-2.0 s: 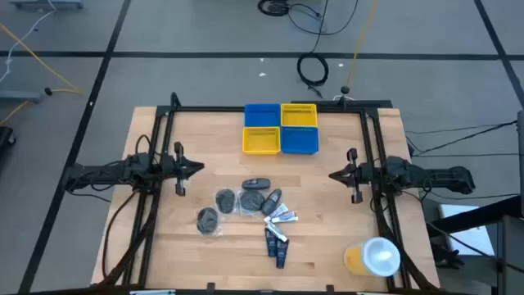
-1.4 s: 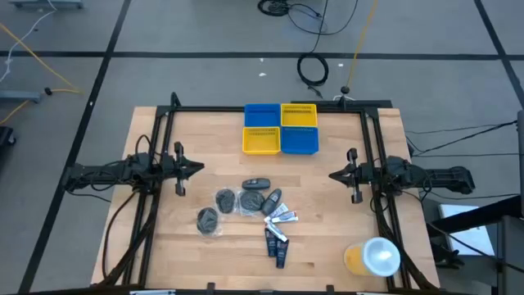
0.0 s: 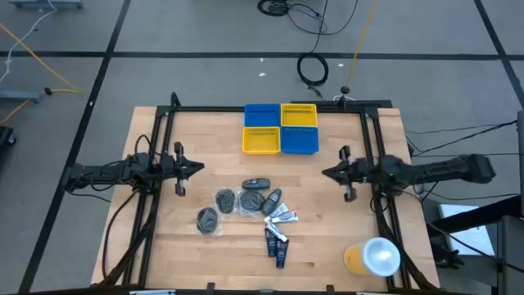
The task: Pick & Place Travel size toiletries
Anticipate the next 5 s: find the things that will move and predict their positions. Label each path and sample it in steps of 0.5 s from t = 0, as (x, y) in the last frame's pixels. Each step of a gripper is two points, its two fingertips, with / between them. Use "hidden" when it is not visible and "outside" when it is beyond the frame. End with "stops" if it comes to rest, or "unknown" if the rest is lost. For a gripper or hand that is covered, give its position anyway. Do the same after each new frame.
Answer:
white toothpaste tube: (284, 217) (284, 218) (283, 216) (281, 207) (284, 183) (289, 142) (293, 116) (298, 118) stops
robot's right gripper: (321, 174)/(321, 174) (293, 205)/(292, 200) (286, 227)/(283, 215) (284, 216)/(284, 209) (284, 177)/(285, 173) (292, 133)/(294, 130) (294, 116)/(295, 113) (296, 116)/(297, 112) (292, 112)/(295, 106) (270, 156)/(270, 150) (284, 184)/(284, 179)

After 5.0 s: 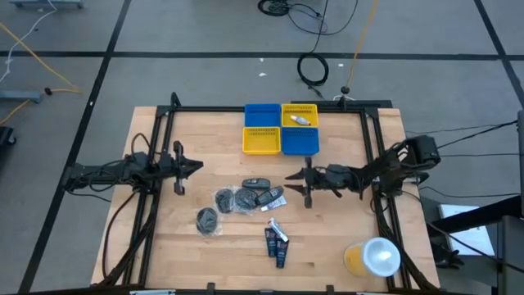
plastic-wrapped dark oval pad: (246, 197) (246, 197) (246, 197) (246, 197) (248, 200) (249, 201) (252, 189) (260, 139) (262, 137) (258, 139) (260, 143)
robot's left gripper: (204, 163)/(204, 164) (206, 159)/(206, 160) (235, 167)/(235, 169) (242, 183)/(243, 186) (242, 189)/(244, 199) (244, 198)/(244, 200) (249, 178)/(249, 180) (256, 136)/(256, 137) (258, 135)/(259, 138) (254, 125)/(258, 132) (259, 138)/(260, 140)

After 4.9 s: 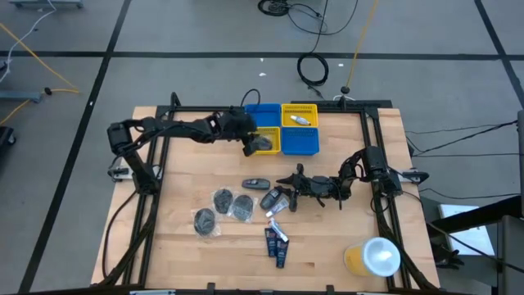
small gray bottle: (256, 184) (256, 184) (256, 184) (256, 184) (258, 179) (262, 173) (265, 167) (265, 167) (265, 167) (266, 166) (265, 157)
robot's left gripper: (258, 132)/(259, 136) (263, 168)/(263, 169) (263, 179)/(261, 190) (261, 183)/(260, 195) (265, 170)/(265, 181) (269, 139)/(271, 148) (284, 159)/(282, 170) (269, 162)/(272, 175) (263, 159)/(272, 173) (269, 167)/(274, 174) (269, 157)/(273, 167)
robot's right gripper: (275, 187)/(276, 182) (275, 187)/(276, 182) (275, 188)/(276, 183) (275, 188)/(276, 183) (275, 188)/(276, 183) (275, 188)/(276, 183) (276, 190)/(277, 184) (301, 175)/(303, 171) (290, 179)/(293, 175) stops

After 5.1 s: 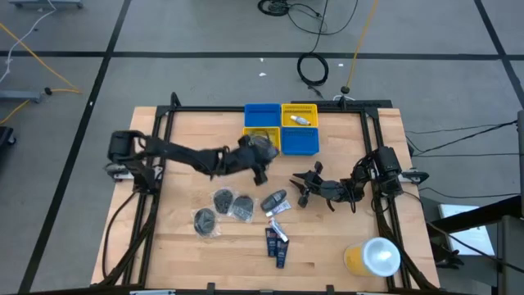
small gray bottle: (265, 155) (262, 114) (262, 110) (262, 112) stops
robot's left gripper: (267, 149)/(271, 159) (265, 111)/(268, 120) (265, 105)/(267, 115) (264, 107)/(265, 119) (262, 110)/(264, 120) (253, 159)/(254, 165) (239, 170)/(241, 175) (232, 172)/(236, 176) stops
robot's right gripper: (289, 180)/(292, 175) (290, 179)/(292, 174) (290, 179)/(292, 174) (290, 179)/(292, 174) (290, 179)/(292, 174) (289, 180)/(292, 176) (284, 182)/(286, 177) (263, 187)/(264, 182) (252, 200)/(253, 189) (246, 203)/(245, 192) (242, 205)/(242, 198)

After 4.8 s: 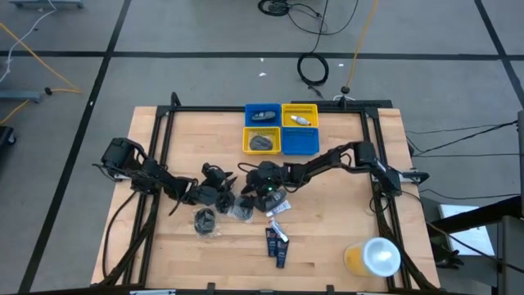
plastic-wrapped dark oval pad: (242, 207) (244, 212) (254, 193) (260, 139) (259, 138) (258, 140) stops
robot's right gripper: (242, 205)/(241, 195) (243, 203)/(243, 202) (251, 181)/(251, 181) (269, 130)/(269, 129) (266, 129)/(266, 129) (267, 132)/(270, 131) (262, 140)/(267, 136) (263, 141)/(269, 135) (267, 195)/(267, 186) (277, 242)/(272, 231) (279, 254)/(269, 240)

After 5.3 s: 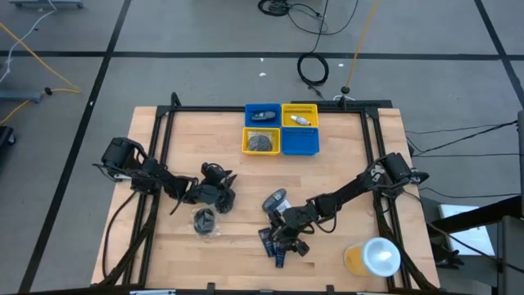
dark navy tube: (281, 253) (282, 254) (282, 252) (281, 242) (280, 220) (287, 184) (294, 148) (297, 138) (297, 139) (298, 142) (299, 144)
robot's right gripper: (278, 252)/(267, 239) (286, 264)/(276, 251) (285, 263)/(275, 252) (283, 260)/(278, 253) (278, 226)/(276, 218) (282, 161)/(283, 154) (294, 143)/(295, 137) (293, 143)/(294, 136) (291, 142)/(293, 135) (294, 145)/(296, 138) (292, 143)/(295, 133)

